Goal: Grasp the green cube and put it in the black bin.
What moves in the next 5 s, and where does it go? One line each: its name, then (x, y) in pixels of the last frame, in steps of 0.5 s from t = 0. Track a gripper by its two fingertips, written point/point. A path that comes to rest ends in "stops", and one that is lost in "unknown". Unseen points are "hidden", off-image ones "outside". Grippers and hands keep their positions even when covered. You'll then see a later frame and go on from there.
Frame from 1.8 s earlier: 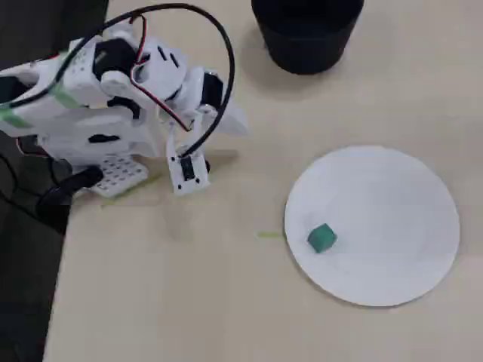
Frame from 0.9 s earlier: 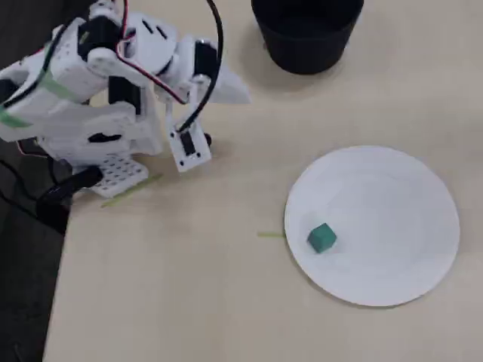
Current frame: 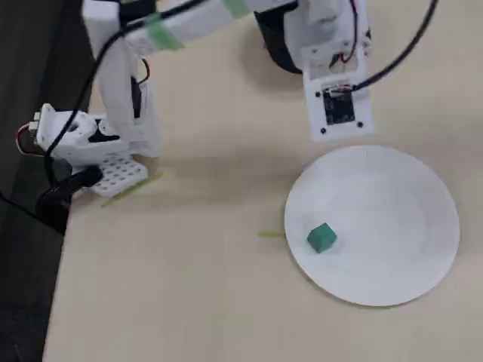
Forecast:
green cube: (322, 238) (322, 238) (322, 238) (322, 238) (322, 238) (322, 238) (322, 238) (345, 234) hidden hidden hidden
white robot gripper: (339, 74)/(349, 71) (304, 168)/(328, 175) (293, 220)/(322, 238) (300, 227)/(329, 247) (307, 228)/(337, 249) (311, 231)/(337, 253) (312, 231)/(333, 248) (334, 226)/(356, 242) (341, 18)/(362, 9) outside outside

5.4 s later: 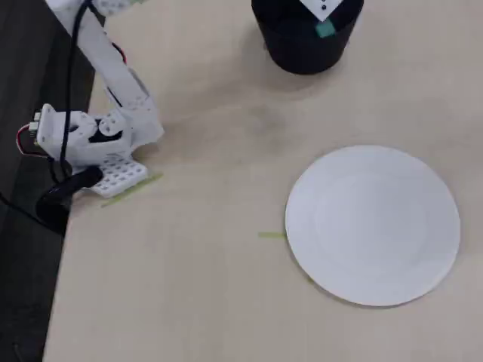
green cube: (325, 28) hidden (294, 19) stops
white robot gripper: outside (306, 46)/(313, 39) (262, 118)/(264, 113) (254, 139)/(255, 135) stops

